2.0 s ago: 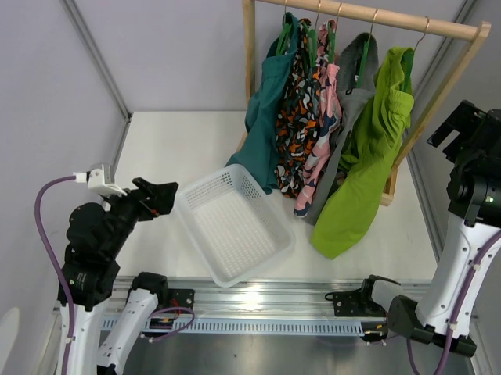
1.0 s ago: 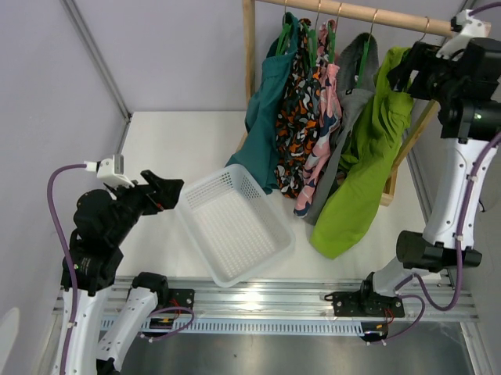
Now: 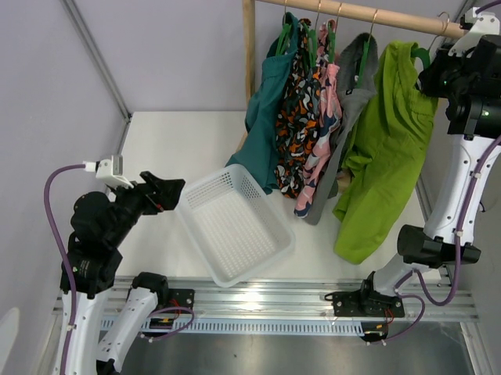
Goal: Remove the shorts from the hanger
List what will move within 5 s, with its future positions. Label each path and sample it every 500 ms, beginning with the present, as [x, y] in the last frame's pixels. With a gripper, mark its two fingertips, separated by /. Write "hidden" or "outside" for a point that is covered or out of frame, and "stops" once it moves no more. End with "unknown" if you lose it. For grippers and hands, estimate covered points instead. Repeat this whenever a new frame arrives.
lime green shorts: [387, 152] [399, 156] [403, 214] [392, 230] [370, 228] [367, 231] [367, 233] [364, 234] [338, 231] [341, 231] [344, 231]
green plastic hanger: [420, 67] [429, 83] [407, 159] [366, 191] [328, 192] [328, 204] [329, 210] [327, 211] [306, 185] [309, 164] [306, 180]
robot's left gripper: [157, 183]/[183, 179] [163, 183]/[187, 182] [185, 181]/[205, 186] [221, 188]/[237, 200] [262, 192]/[278, 196] [281, 187]/[302, 182] [286, 202]/[300, 202] [283, 203]/[283, 203] [232, 200]/[232, 200] [234, 177]/[253, 187] [231, 166]/[247, 198]
robot's right gripper: [424, 74]/[424, 74] [436, 91]/[436, 91] [413, 162]/[413, 162] [378, 198]/[378, 198] [350, 198]/[350, 198] [350, 210]/[350, 210] [350, 212]/[350, 212] [350, 217]/[350, 217] [350, 206]/[351, 206] [354, 181]/[354, 181] [341, 185]/[341, 185]

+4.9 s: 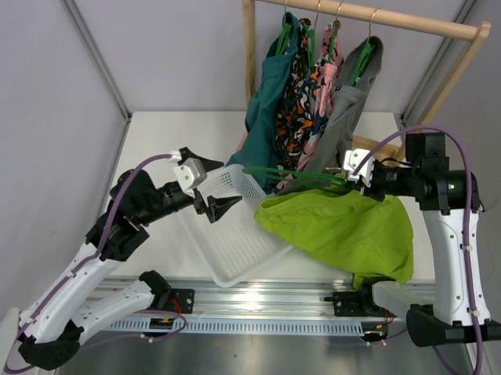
green plastic hanger: [307, 177] [302, 197] [291, 204] [286, 207] [286, 206] [269, 199] [267, 200] [278, 206] [286, 205] [326, 170] [408, 130]
robot's left gripper: [225, 165]/[243, 196] [271, 189]/[275, 207] [269, 201]/[269, 202] [269, 211]/[269, 212] [272, 211]/[272, 211] [246, 209]/[246, 209] [233, 207]/[233, 207] [251, 207]/[251, 207] [259, 203]/[259, 206] [172, 135]/[204, 166] [185, 158]/[215, 179]
robot's right gripper: [345, 184]/[345, 184] [328, 194]/[328, 193] [335, 195]/[342, 177] [348, 195]/[370, 181] [353, 196]/[360, 194] [386, 192]/[386, 192] [363, 209]/[381, 194] [335, 214]/[340, 185] [331, 209]/[331, 208] [352, 202]/[353, 202] [414, 176]/[415, 176]

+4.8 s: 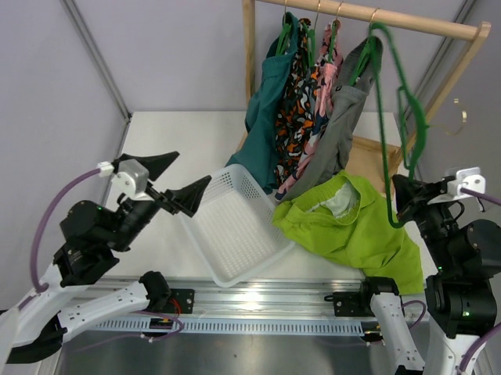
lime green shorts: [350, 227] [350, 227] [350, 227] [350, 227] [350, 227] [350, 227] [350, 227] [349, 228] [344, 232] [334, 230] [306, 207]
green plastic hanger: [399, 125] [427, 140] [433, 83] [416, 85] [418, 89] [419, 88] [415, 93] [412, 93] [410, 90] [412, 89] [415, 91]
robot's left gripper: [180, 152]/[210, 175] [190, 158]/[218, 180] [211, 165]/[236, 188] [222, 167]/[245, 190] [231, 174]/[251, 198] [236, 181]/[255, 206] [238, 188]/[257, 213] [240, 193]/[258, 216] [264, 188]/[278, 217] [322, 179]/[326, 199] [298, 151]/[298, 152]
robot's right gripper: [397, 174]/[397, 174] [417, 181]/[418, 181] [427, 114]/[427, 114] [414, 116]/[414, 116] [399, 133]/[434, 128] [388, 206]/[419, 191] [336, 252]/[343, 225] [323, 219]/[324, 217] [320, 190]/[320, 190] [317, 155]/[317, 155] [336, 141]/[363, 111]

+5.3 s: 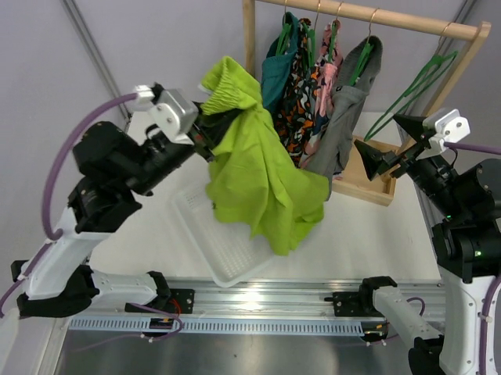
lime green shorts: [259, 168] [215, 160] [186, 150] [188, 163] [225, 197] [234, 228] stops
grey shorts: [340, 125] [338, 129] [339, 130] [339, 130] [339, 130] [339, 130] [339, 130] [340, 129] [345, 127] [356, 132] [364, 159]
green plastic hanger: [361, 64] [361, 64] [361, 64] [361, 64] [361, 64] [361, 64] [361, 64] [361, 64] [362, 61] [366, 66] [373, 100]
robot's left gripper: [239, 102]/[240, 103] [204, 94]/[206, 95] [146, 80]/[148, 81] [187, 103]/[189, 104] [233, 140]/[234, 141] [216, 201]/[238, 204] [194, 179]/[220, 184] [192, 183]/[218, 188] [191, 183]/[217, 188] [191, 181]/[216, 185] [198, 182]/[222, 185]
robot's right gripper: [357, 138]/[395, 115] [357, 153]/[392, 136] [354, 160]/[387, 144] [357, 163]/[390, 149] [355, 169]/[387, 154] [345, 169]/[371, 148] [335, 97]/[360, 91] [351, 62]/[374, 64] [363, 70]/[363, 70] [371, 65]/[372, 65] [382, 101]/[382, 101]

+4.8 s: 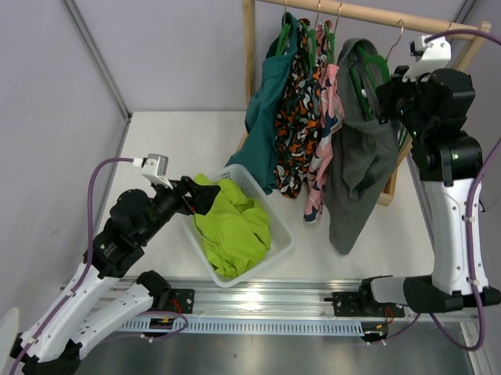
grey shorts: [361, 145] [372, 191] [372, 234] [359, 232] [356, 232] [356, 231] [349, 228] [333, 222] [324, 222] [330, 227] [329, 227]
green plastic hanger: [373, 80] [373, 143] [356, 203] [339, 209] [337, 208] [329, 201] [317, 193] [309, 180] [310, 165] [305, 176] [294, 199]
robot's left gripper: [195, 182]/[219, 186] [211, 180]/[233, 187] [256, 187]/[274, 200] [290, 200]/[307, 213] [293, 190]/[306, 196] [274, 178]/[274, 178] [271, 175]/[271, 175] [246, 176]/[246, 176] [242, 169]/[252, 172] [216, 159]/[235, 179] [261, 178]/[269, 207]
robot's right gripper: [381, 88]/[382, 88] [385, 153]/[386, 153] [373, 219]/[373, 218] [351, 224]/[351, 224] [350, 218]/[351, 217] [352, 214]/[352, 214] [352, 208]/[353, 207] [349, 210]/[349, 209] [352, 188]/[353, 188] [345, 186]/[345, 186] [332, 195]/[332, 195]

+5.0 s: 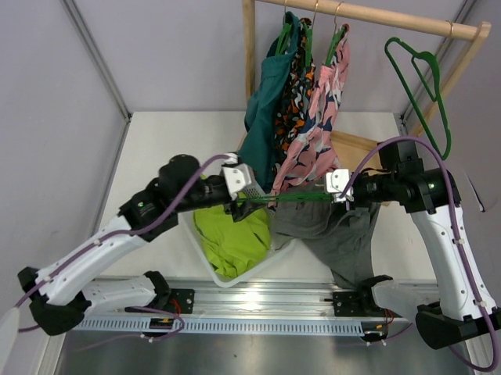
grey shorts: [329, 227] [329, 227] [329, 225] [329, 225] [330, 224] [340, 220] [344, 227] stops
green plastic hanger: [294, 198] [294, 200] [286, 203] [284, 209] [284, 208] [285, 203] [282, 197] [286, 202] [286, 212] [290, 207] [345, 123]
robot's left gripper: [258, 175]/[267, 204] [272, 202]/[272, 202] [259, 213]/[259, 214] [263, 222]/[263, 222] [260, 220]/[260, 220] [247, 215]/[247, 215] [245, 209]/[246, 210] [248, 209]/[248, 209] [249, 213]/[249, 213] [236, 174]/[248, 210] [188, 151]/[216, 183]
robot's right gripper: [332, 195]/[332, 195] [333, 198]/[333, 197] [346, 192]/[360, 176] [339, 199]/[357, 193] [358, 198]/[365, 196] [381, 197]/[381, 197] [361, 219]/[371, 205] [338, 221]/[339, 193] [330, 222]/[329, 211] [338, 217]/[338, 216] [371, 180]/[371, 180]

